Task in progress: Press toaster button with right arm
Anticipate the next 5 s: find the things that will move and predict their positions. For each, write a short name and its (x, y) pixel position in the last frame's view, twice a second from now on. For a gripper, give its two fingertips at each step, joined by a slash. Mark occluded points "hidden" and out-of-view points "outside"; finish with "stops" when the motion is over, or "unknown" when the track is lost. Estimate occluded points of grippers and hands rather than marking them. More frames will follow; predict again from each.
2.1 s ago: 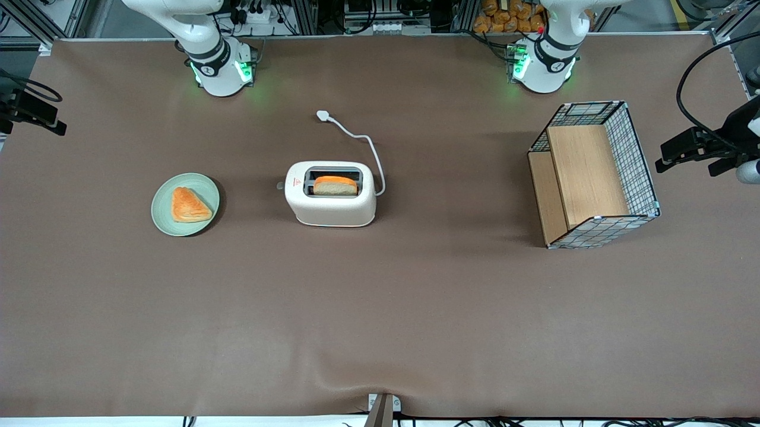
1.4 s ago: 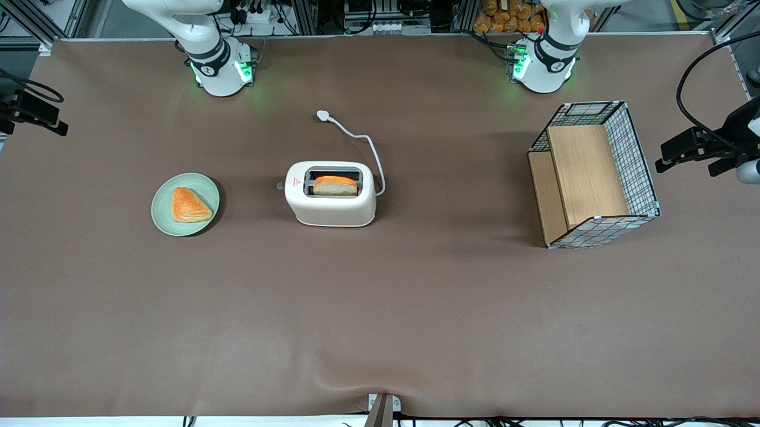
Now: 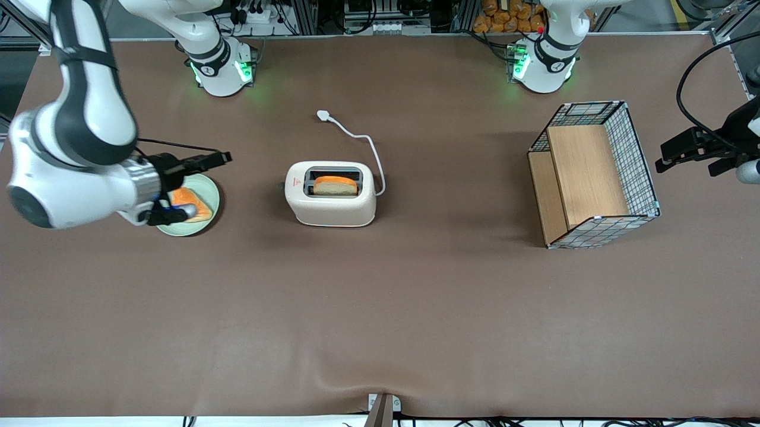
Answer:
gripper: (203, 162)/(230, 155) (237, 164)/(255, 161) (253, 175)/(254, 174) (263, 182)/(264, 181) (273, 183)/(273, 183) (279, 181)/(280, 181) (280, 181)/(280, 181) (280, 182)/(281, 182) (282, 184)/(282, 184) stops

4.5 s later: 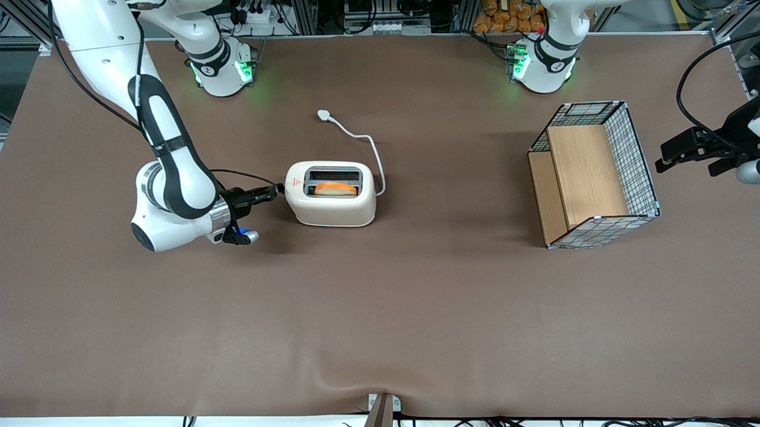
gripper: (283, 186)/(283, 186) (284, 189)/(284, 189) (283, 190)/(283, 190) (282, 190)/(283, 190) (284, 189)/(285, 189) (279, 194)/(283, 194) (251, 207)/(271, 207) (221, 223)/(247, 220) (152, 228)/(189, 221) (52, 173)/(98, 167) (30, 137)/(76, 136)

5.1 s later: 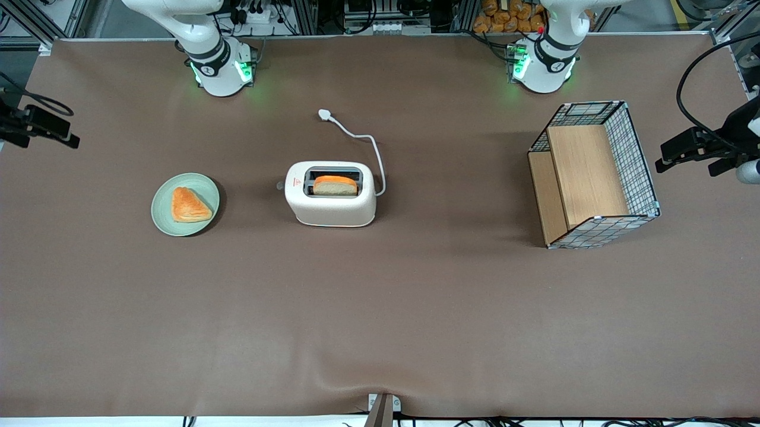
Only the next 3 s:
gripper: (30, 144)/(76, 144) (26, 138)/(73, 141) (20, 132)/(67, 135) (15, 138)/(64, 142) stops

